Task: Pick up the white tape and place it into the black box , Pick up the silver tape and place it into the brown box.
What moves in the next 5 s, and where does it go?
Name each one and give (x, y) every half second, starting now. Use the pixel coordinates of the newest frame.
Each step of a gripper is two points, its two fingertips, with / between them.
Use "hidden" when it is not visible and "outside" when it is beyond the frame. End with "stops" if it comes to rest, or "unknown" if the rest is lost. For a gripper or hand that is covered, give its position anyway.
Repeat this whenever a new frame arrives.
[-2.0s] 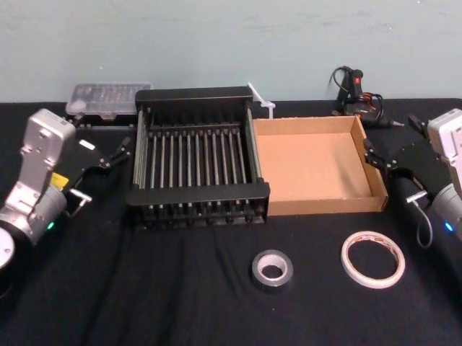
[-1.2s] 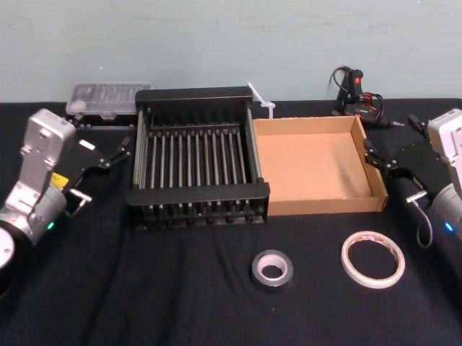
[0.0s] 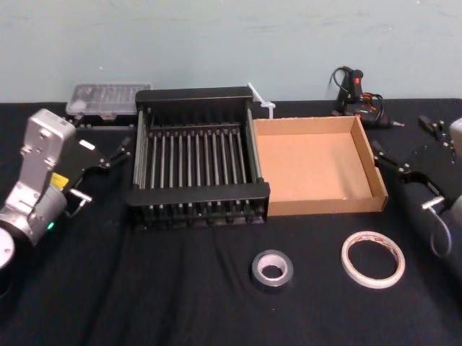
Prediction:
robot's right gripper: (375, 141)/(419, 119) (387, 170)/(430, 147) (381, 207)/(421, 186) (376, 234)/(412, 213) (368, 246)/(403, 224) (365, 249)/(399, 229) (365, 249)/(399, 229) (365, 249)/(399, 229) (369, 245)/(393, 232) (379, 241)/(387, 237) (382, 240)/(386, 238)

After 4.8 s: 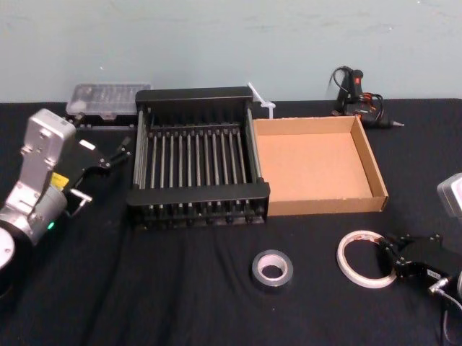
white tape roll: (368, 259) (364, 246) (360, 233) (357, 220) (342, 192) (321, 166) (290, 150) (257, 145) (231, 144) (225, 153) (224, 165)
robot's right gripper: (382, 240)/(386, 238) (382, 240)/(386, 238) (377, 226)/(381, 224) (371, 201)/(375, 199) (358, 174)/(362, 172) (336, 146)/(340, 144) (304, 129)/(308, 126) (270, 124)/(274, 121) (245, 121)/(248, 118) (232, 121)/(235, 117) (233, 121)/(236, 117)

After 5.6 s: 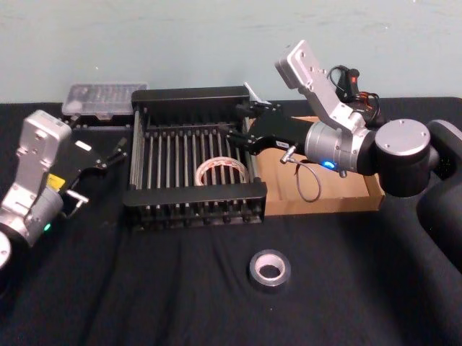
robot's right gripper: (225, 127)/(239, 111) (219, 133)/(245, 105) (224, 130)/(252, 102) (249, 139)/(278, 110) (279, 174)/(307, 142) (281, 222)/(307, 188) (276, 247)/(299, 212) (273, 255)/(297, 222) (269, 257)/(292, 226) (266, 263)/(289, 231) (266, 265)/(288, 233)

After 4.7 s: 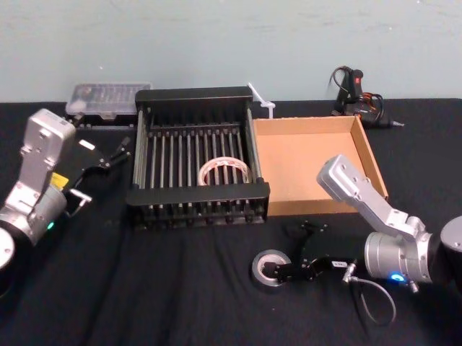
silver tape roll: (272, 271) (271, 271) (270, 271) (272, 269) (275, 266) (274, 267) (280, 254) (298, 215) (316, 177) (325, 161) (328, 158)
robot's right gripper: (266, 265)/(288, 233) (266, 265)/(288, 233) (267, 262)/(286, 235) (272, 255)/(282, 241) (277, 251)/(280, 245) (276, 252)/(280, 246) (281, 243)/(285, 237) (306, 197)/(311, 192) (325, 160)/(331, 157) (332, 145)/(338, 142) (334, 143)/(340, 140)

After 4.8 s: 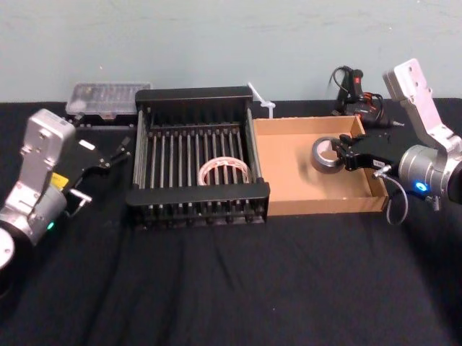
silver tape roll: (329, 155) (326, 164) (324, 169) (325, 171) stops
robot's right gripper: (335, 142)/(340, 140) (334, 143)/(339, 140) (326, 146)/(344, 137) (319, 149)/(351, 134) (340, 128)/(380, 108) (353, 146)/(396, 125) (355, 150)/(398, 129) stops

